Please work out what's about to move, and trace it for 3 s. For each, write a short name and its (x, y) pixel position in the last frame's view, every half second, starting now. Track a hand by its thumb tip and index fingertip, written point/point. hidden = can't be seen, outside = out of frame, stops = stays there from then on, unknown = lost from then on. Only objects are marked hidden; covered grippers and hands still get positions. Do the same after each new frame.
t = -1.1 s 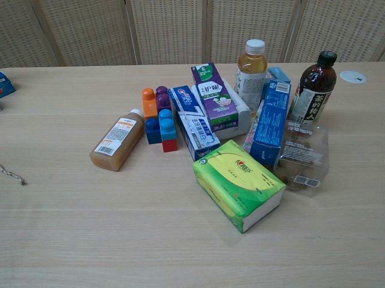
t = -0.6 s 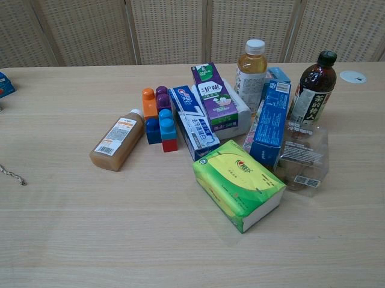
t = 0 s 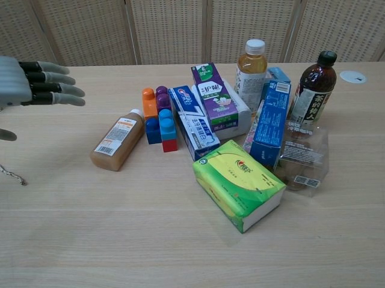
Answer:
brown juice bottle with white cap: (118, 140) (118, 140) (118, 140) (118, 140) (109, 139) (106, 118) (98, 68)
five-fingered robot hand: (15, 137)/(84, 103) (58, 143)/(125, 127) (83, 149)/(147, 138) (89, 152)/(151, 143) (88, 155)/(128, 151) (89, 140)/(133, 124) (79, 81)/(115, 53)

